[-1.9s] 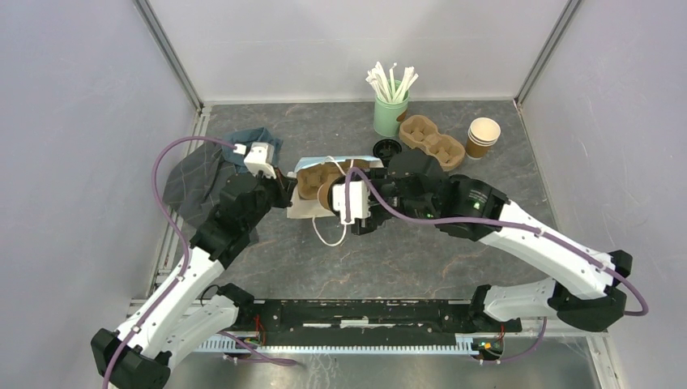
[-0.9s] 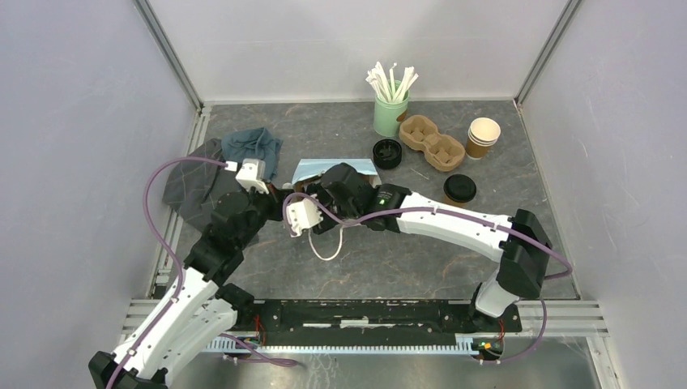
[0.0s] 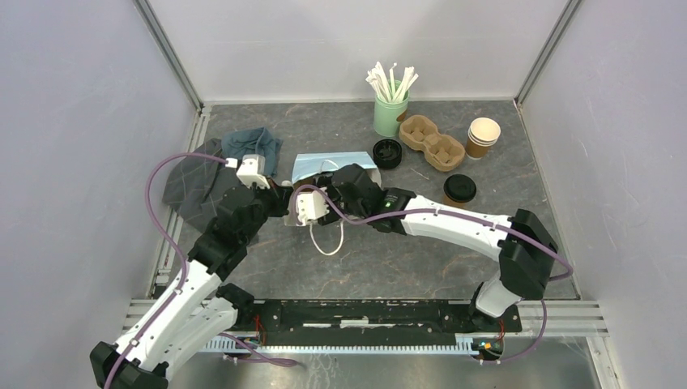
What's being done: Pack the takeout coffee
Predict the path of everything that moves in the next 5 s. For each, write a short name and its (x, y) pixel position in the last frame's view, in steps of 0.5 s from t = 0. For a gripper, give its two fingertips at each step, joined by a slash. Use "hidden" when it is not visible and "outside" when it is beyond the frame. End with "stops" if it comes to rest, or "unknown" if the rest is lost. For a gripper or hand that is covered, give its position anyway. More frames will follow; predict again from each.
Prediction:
robot's right gripper: (331, 197)/(329, 175) (324, 195)/(323, 173) (305, 196)/(309, 175) (325, 189)/(330, 167) (343, 192)/(338, 171) (338, 194)/(331, 173) (345, 191)/(336, 171) (347, 191)/(338, 171) (342, 196)/(335, 175) (328, 195)/(322, 175) (336, 198)/(331, 176)

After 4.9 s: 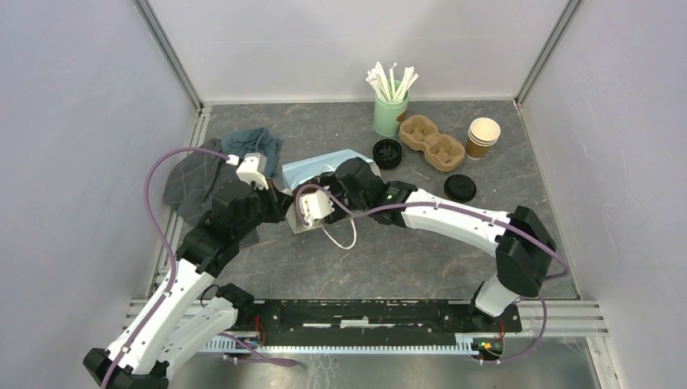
light blue paper bag: (328, 189) (323, 186) (318, 182) (316, 183) (317, 183) (317, 184) (319, 187) (323, 195) (323, 198) (317, 197) (319, 195)
brown cardboard cup carrier: hidden hidden (316, 182) (316, 182) (316, 183) (316, 184) (318, 186) (320, 201) (320, 210) (316, 204) (317, 202)
robot's left gripper: (292, 197)/(292, 197) (290, 198)/(290, 198) (289, 198)/(289, 198) (291, 199)/(291, 199) (291, 198)/(291, 198) (291, 198)/(291, 198) (291, 192)/(291, 192) (293, 192)/(293, 192) (284, 185)/(284, 185) (279, 183)/(279, 183) (278, 182)/(278, 182)
robot's right gripper: (336, 196)/(331, 175) (326, 190)/(323, 169) (343, 183)/(338, 162) (336, 185)/(327, 166) (336, 181)/(327, 163) (335, 181)/(326, 163) (333, 189)/(326, 169) (339, 207)/(333, 186) (335, 214)/(334, 192) stops

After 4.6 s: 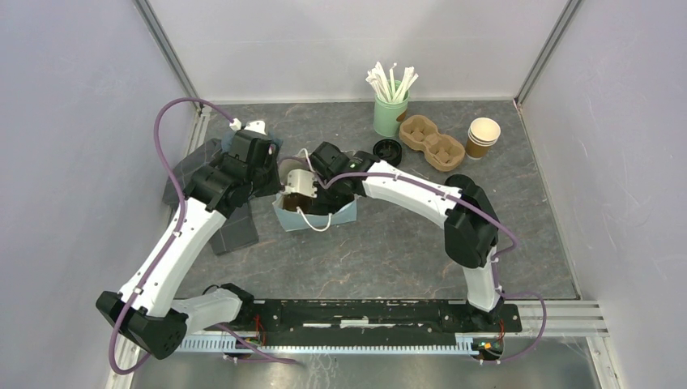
light blue paper bag: (317, 197) (319, 194) (322, 192) (323, 189) (324, 185) (328, 179) (324, 179) (324, 179) (327, 182) (339, 183) (356, 183)
brown cardboard cup carrier: (316, 203) (318, 201) (320, 200) (321, 196) (323, 193) (328, 192) hidden hidden (333, 192) (342, 192) (356, 192)
robot's left gripper: (279, 182)/(279, 182) (279, 182)/(279, 182) (281, 178)/(281, 178) (283, 184)/(283, 184) (288, 183)/(288, 183) (298, 196)/(303, 189) (250, 166)/(276, 148) (252, 183)/(266, 173) (282, 214)/(289, 208) (330, 235)/(337, 229) (360, 243)/(368, 236)
robot's right gripper: (331, 212)/(332, 191) (331, 210)/(334, 185) (330, 199)/(336, 171) (322, 192)/(332, 164) (348, 135)/(380, 108) (394, 210)/(422, 191) (379, 226)/(404, 211) (371, 213)/(398, 206) (361, 211)/(386, 211) (372, 195)/(398, 196) (380, 191)/(403, 185)

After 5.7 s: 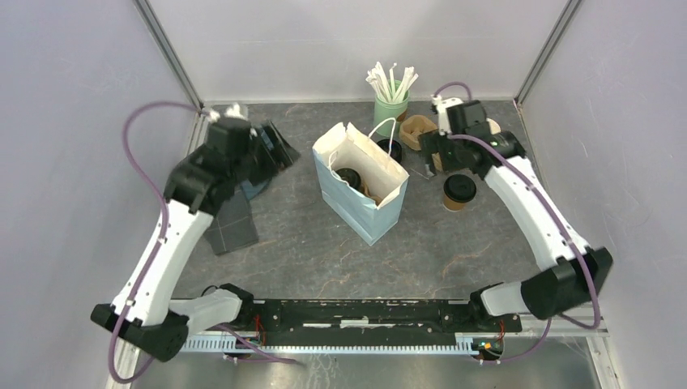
brown coffee cup with black lid: (348, 183) (348, 183) (348, 183) (348, 183) (348, 183) (348, 183) (348, 183) (348, 183) (348, 183) (350, 183) (338, 195)
brown coffee cup with black lid: (459, 192) (459, 192) (459, 192) (459, 193) (458, 194) (458, 195) (459, 195) (459, 193) (457, 185) (458, 191) (424, 171)
robot's left gripper: (278, 171)/(301, 157) (271, 151)/(298, 141) (272, 157)/(299, 148) (272, 157)/(299, 148) (272, 157)/(300, 148) (272, 157)/(300, 148) (273, 157)/(301, 149) (275, 154)/(304, 145) (304, 138)/(329, 133) (336, 141)/(346, 141) (325, 158)/(325, 158)
robot's right gripper: (430, 167)/(461, 158) (447, 183)/(477, 181) (447, 187)/(477, 184) (448, 187)/(475, 185) (447, 188)/(474, 185) (448, 187)/(473, 184) (448, 188)/(473, 185) (450, 187)/(473, 184) (456, 183)/(481, 179) (460, 194)/(485, 188) (427, 180)/(448, 162)

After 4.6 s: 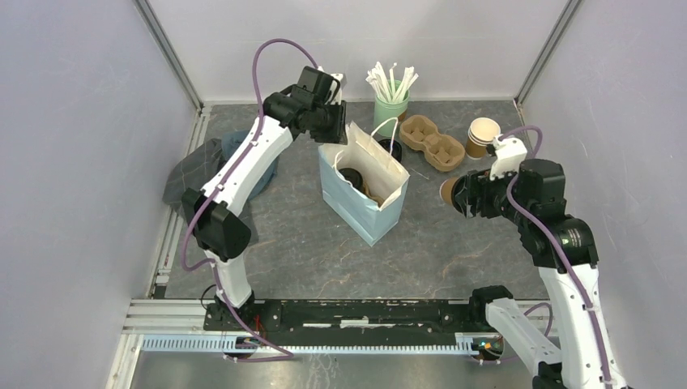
light blue paper bag: (363, 184) (354, 194) (346, 197) (340, 200) (336, 201) (334, 203) (336, 206) stops
brown coffee cup with black lid: (350, 183) (336, 197) (326, 201) (320, 202) (315, 199) (311, 198) hidden hidden hidden hidden hidden
brown coffee cup with black lid: (458, 192) (419, 168) (374, 181) (351, 199) (339, 208) (333, 214) hidden hidden hidden hidden hidden
brown cardboard cup carrier: (362, 192) (355, 206) (346, 208) hidden hidden hidden hidden hidden hidden (340, 193) (341, 193)
robot's left gripper: (338, 141)/(345, 141) (321, 160)/(321, 160) (304, 178)/(304, 178) (295, 183)/(295, 183) (291, 186)/(291, 186) (290, 195)/(290, 195) (292, 197)/(292, 197) (292, 204)/(292, 204) stops
robot's right gripper: (458, 194)/(483, 188) (422, 178)/(443, 158) (383, 186)/(391, 158) (348, 227)/(353, 197) (344, 221)/(353, 190) (338, 217)/(346, 187) (349, 223)/(349, 194) (340, 231)/(337, 204) (341, 228)/(339, 201) (345, 210)/(339, 185) (351, 212)/(343, 189)

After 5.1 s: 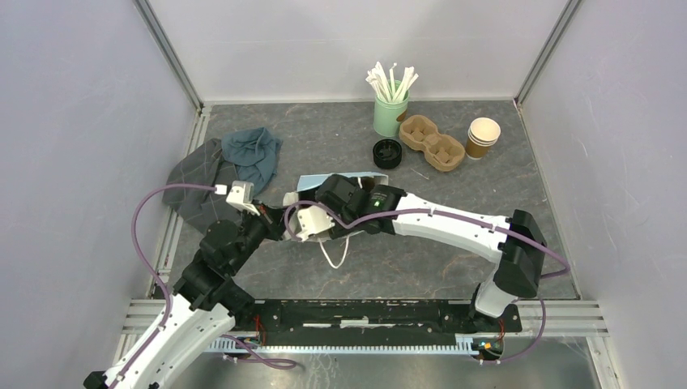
light blue paper bag: (338, 206) (335, 205) (334, 204) (334, 203) (334, 202) (333, 200) (333, 199) (333, 198) (332, 197) (328, 197) (323, 196)
brown cardboard cup carrier: (341, 193) hidden hidden hidden hidden hidden hidden hidden (326, 205) (325, 207) hidden
robot's left gripper: (294, 205)/(294, 205) (292, 205)/(292, 205) (292, 206)/(292, 206) (292, 206)/(292, 206) (292, 206)/(292, 206) (292, 205)/(292, 205) (291, 205)/(291, 205) (292, 204)/(292, 204) (291, 200)/(291, 200) (291, 192)/(291, 192) (282, 187)/(282, 187)
robot's right gripper: (353, 209)/(345, 186) (356, 204)/(350, 182) (352, 201)/(347, 179) (350, 200)/(345, 178) (347, 196)/(343, 174) (346, 196)/(342, 174) (346, 196)/(342, 174) (346, 198)/(343, 176) (345, 200)/(343, 177) (345, 210)/(345, 187) (333, 212)/(334, 190)

